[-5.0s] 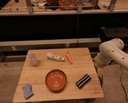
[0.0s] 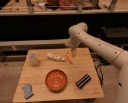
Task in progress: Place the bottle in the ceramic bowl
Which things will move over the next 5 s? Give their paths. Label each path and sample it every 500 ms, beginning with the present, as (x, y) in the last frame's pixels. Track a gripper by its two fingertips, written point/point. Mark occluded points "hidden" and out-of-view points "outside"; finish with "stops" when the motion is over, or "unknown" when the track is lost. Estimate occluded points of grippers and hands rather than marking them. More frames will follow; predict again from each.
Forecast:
robot gripper: (74, 57)/(67, 47) (72, 57)/(66, 48) (71, 58)/(64, 48) (70, 58)/(63, 49) (68, 59)/(62, 50) (67, 59)/(60, 50) (66, 59)/(59, 51) (64, 60)/(58, 52) (63, 60)/(56, 52) (62, 60)/(55, 53) (61, 61)/(54, 54)

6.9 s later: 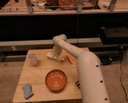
small white plastic bottle: (55, 57) (54, 57) (53, 58) (51, 59) (46, 62) (41, 65) stops
robot gripper: (60, 61)/(53, 55) (59, 60)/(55, 56) (58, 59)/(56, 56) (57, 58)/(55, 55) (56, 57)/(54, 55) (55, 57)/(53, 54) (55, 59)/(47, 51) (55, 60)/(44, 52) (54, 60)/(42, 53) (53, 60)/(40, 55) (52, 61)/(38, 60)

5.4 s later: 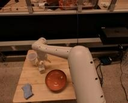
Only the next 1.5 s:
small white plastic bottle: (41, 65) (41, 65) (42, 64) (43, 62)
robot gripper: (51, 62)/(36, 63) (48, 66)/(37, 67) (46, 67)/(39, 68) (47, 65)/(40, 67)

